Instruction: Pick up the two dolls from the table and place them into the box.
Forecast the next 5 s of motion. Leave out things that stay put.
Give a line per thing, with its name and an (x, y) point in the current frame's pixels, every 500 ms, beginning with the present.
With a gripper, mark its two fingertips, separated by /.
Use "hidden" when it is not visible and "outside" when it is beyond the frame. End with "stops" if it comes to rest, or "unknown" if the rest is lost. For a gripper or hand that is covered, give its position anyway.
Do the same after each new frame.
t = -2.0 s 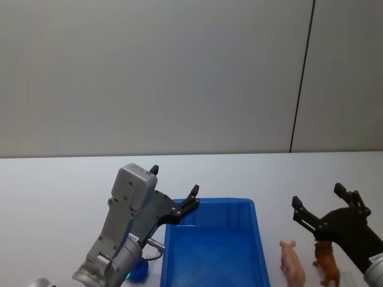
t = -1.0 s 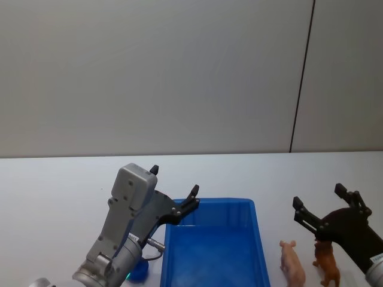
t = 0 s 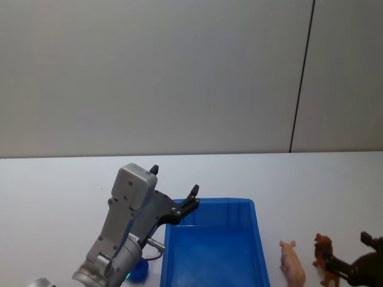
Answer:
brown toy lion: (326, 260) (326, 260) (326, 260) (325, 256) (322, 235) (301, 207) (257, 203) (219, 248) (217, 251) stops
robot's right gripper: (324, 251)/(360, 236) (323, 271)/(359, 257) (320, 284)/(349, 273) (323, 279)/(335, 275) (323, 257)/(333, 254) (304, 221)/(313, 217) (255, 216)/(263, 211) (224, 229)/(240, 218) (236, 232)/(265, 213) (266, 242)/(298, 224) (278, 262)/(310, 246)

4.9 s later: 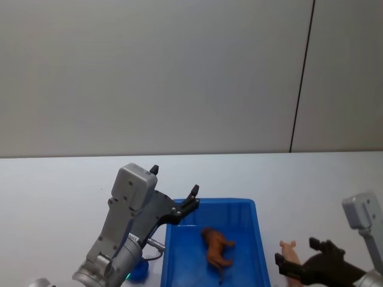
pink toy pig: (292, 265) (292, 265) (293, 261) (287, 249) (269, 226) (251, 203) (205, 249) stops
robot's left gripper: (155, 168)/(194, 187) (155, 168)/(194, 187) (155, 168)/(194, 187) (155, 168)/(194, 187) (155, 168)/(194, 187) (155, 168)/(194, 187) (155, 168)/(194, 187) (155, 168)/(194, 187) (152, 169)/(190, 189) (119, 185)/(158, 203) (100, 212)/(138, 228)
robot's right gripper: (276, 257)/(309, 241) (279, 273)/(309, 259) (285, 274)/(302, 267) (291, 261)/(303, 256) (278, 223)/(291, 217) (248, 214)/(261, 207) (231, 223)/(258, 207) (265, 225)/(296, 207) (285, 228)/(317, 209) (291, 228)/(323, 210) (293, 229)/(325, 210)

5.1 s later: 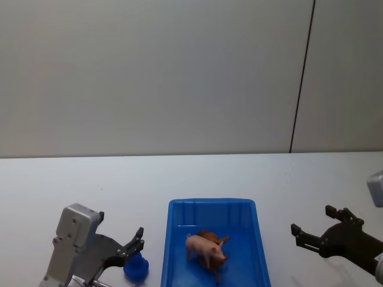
blue rubber duck: (136, 267) (136, 267) (136, 267) (135, 266) (134, 252) (149, 233) (174, 217) (199, 201) (207, 197) (203, 201) (199, 204)
robot's left gripper: (101, 214)/(138, 230) (112, 227)/(147, 242) (116, 241)/(150, 255) (124, 247)/(145, 256) (128, 241)/(137, 245) (142, 204)/(149, 208) (190, 185)/(195, 188) (213, 181)/(218, 185) (193, 181)/(199, 185) (193, 187)/(198, 191) (198, 190)/(202, 194)

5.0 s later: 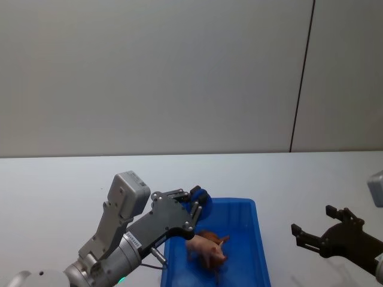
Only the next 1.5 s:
blue rubber duck: (199, 204) (200, 206) (205, 206) (189, 273)
robot's left gripper: (198, 190)/(202, 194) (201, 192)/(204, 195) (202, 188)/(212, 197) (197, 180)/(223, 203)

